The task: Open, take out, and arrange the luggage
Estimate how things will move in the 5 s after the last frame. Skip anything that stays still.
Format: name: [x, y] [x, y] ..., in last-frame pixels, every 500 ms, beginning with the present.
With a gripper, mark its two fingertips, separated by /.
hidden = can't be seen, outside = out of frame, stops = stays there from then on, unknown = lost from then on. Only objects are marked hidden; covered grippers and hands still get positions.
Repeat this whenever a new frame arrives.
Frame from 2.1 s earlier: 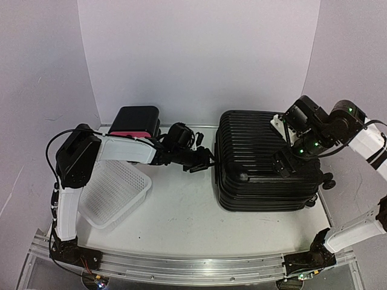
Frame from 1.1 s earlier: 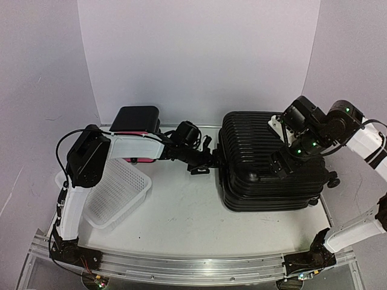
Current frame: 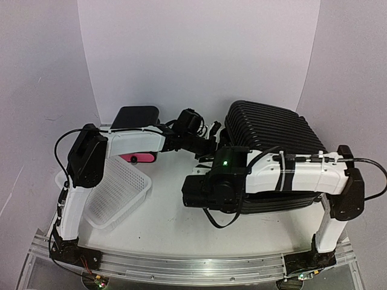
black hard-shell suitcase: [276, 158] [276, 157] [276, 155] [277, 153] [280, 149] [282, 148] [282, 148] [282, 148] [283, 147] [285, 148] [289, 148]
round navy cosmetic jar: hidden hidden hidden hidden [253, 154] [253, 154] [253, 154] [252, 154] [250, 154] [245, 155] [242, 155]
small round peach compact: hidden hidden hidden hidden [291, 153] [291, 153] [291, 153] [290, 153] [288, 154] [284, 155] [282, 155]
robot's left gripper: [220, 160]/[236, 155] [220, 160]/[236, 155] [216, 166]/[230, 162] [218, 171]/[232, 168] [222, 167]/[226, 167] [189, 176]/[195, 176] [210, 159]/[230, 157] [210, 166]/[230, 168] [203, 164]/[221, 167] [201, 167]/[215, 168] [210, 174]/[220, 174]
robot's right gripper: [239, 177]/[239, 147] [244, 177]/[242, 150] [246, 162]/[249, 134] [255, 145]/[264, 115] [284, 122]/[301, 94] [302, 116]/[324, 91] [300, 118]/[321, 92] [300, 118]/[321, 93] [316, 113]/[341, 91] [333, 115]/[360, 96] [352, 121]/[380, 105]

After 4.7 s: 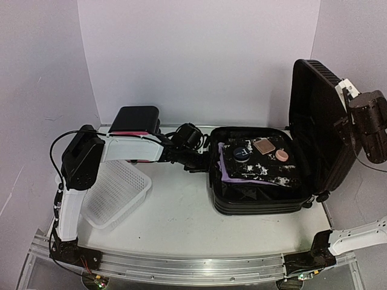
black hard-shell suitcase: [285, 148] [292, 149] stops
black and pink drawer organizer: [135, 134] [135, 134] [135, 134] [135, 134] [135, 134] [139, 134] [150, 134] [159, 135] stops
robot's left gripper: [207, 172]/[218, 171] [210, 175]/[219, 174] [210, 176]/[219, 175] [200, 180]/[218, 182] [136, 149]/[156, 148] [101, 122]/[119, 113] [124, 137]/[137, 128] [136, 140]/[152, 133] [132, 116]/[147, 110] [123, 114]/[140, 112] [122, 115]/[138, 113]
robot's right gripper: [343, 119]/[371, 101] [357, 121]/[385, 106] [348, 123]/[376, 107] [276, 155]/[299, 134] [255, 181]/[278, 165] [254, 183]/[278, 169] [256, 182]/[280, 169] [250, 184]/[275, 172] [201, 162]/[224, 157] [179, 145]/[194, 144] [171, 140]/[183, 140]

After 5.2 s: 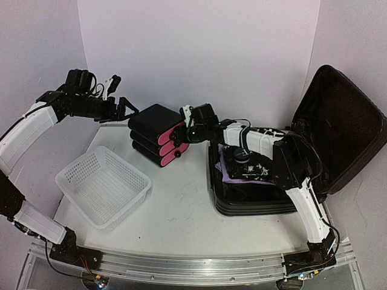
round navy cosmetic jar: [242, 155] [242, 155] [242, 155] [242, 155] [242, 155] [242, 155] [242, 155] [242, 155] [242, 155] [241, 154] [229, 143]
robot's left gripper: [122, 115]/[138, 113] [122, 115]/[138, 113] [122, 116]/[138, 113] [123, 117]/[139, 114] [123, 117]/[139, 114] [125, 120]/[141, 117] [127, 123]/[143, 120] [127, 123]/[143, 120] [128, 123]/[143, 120] [128, 124]/[143, 120] [133, 124]/[145, 120]
robot's right gripper: [171, 137]/[182, 137] [172, 133]/[177, 133] [172, 136]/[178, 137] [174, 143]/[180, 143] [193, 139]/[215, 136] [232, 152]/[255, 142] [235, 160]/[253, 150] [235, 162]/[253, 156] [233, 157]/[252, 152] [235, 156]/[250, 152] [227, 150]/[242, 147]

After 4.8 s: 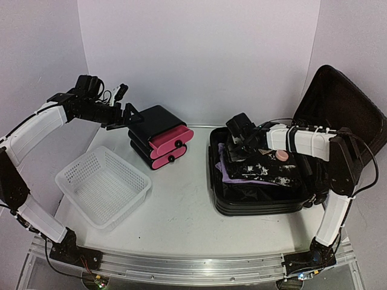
round navy cosmetic jar: [239, 150] [208, 126] [177, 134] [169, 126] [169, 130] [169, 135] [172, 144] [172, 145] [170, 143] [163, 138] hidden
robot's left gripper: [129, 124]/[144, 120] [141, 132]/[150, 126] [141, 131]/[151, 125] [140, 128]/[149, 122] stops
robot's right gripper: [231, 155]/[246, 150] [201, 125]/[216, 124] [169, 132]/[183, 130] [160, 123]/[175, 120] [159, 131]/[173, 127] [163, 139]/[178, 134] [161, 124]/[183, 118] [195, 146]/[211, 145] [190, 151]/[205, 150] [178, 140]/[194, 140] [169, 135]/[189, 135]

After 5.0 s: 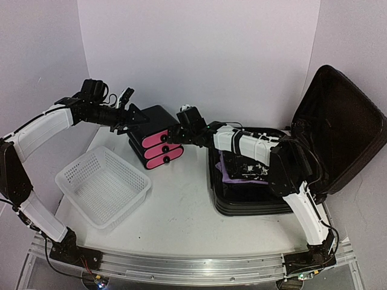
robot's right gripper: [169, 135]/[190, 135] [171, 145]/[193, 143] [163, 151]/[180, 149] [163, 153]/[177, 151] [162, 150]/[173, 150] [164, 151]/[171, 150] [172, 160]/[179, 160] [172, 162]/[185, 160] [204, 147]/[228, 143] [271, 147]/[294, 148] [276, 157]/[295, 160]

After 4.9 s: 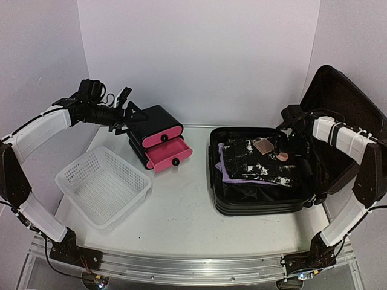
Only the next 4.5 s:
small round peach compact: [282, 155] [282, 156] [282, 156] [272, 146] [217, 143] hidden hidden hidden [171, 156] [171, 156]
robot's right gripper: [278, 153]/[298, 156] [276, 157]/[292, 160] [276, 156]/[290, 158] [274, 148]/[287, 150] [215, 139]/[228, 138] [167, 153]/[179, 150] [165, 153]/[177, 149] [165, 155]/[179, 149] [170, 153]/[184, 148] [185, 160]/[198, 157]

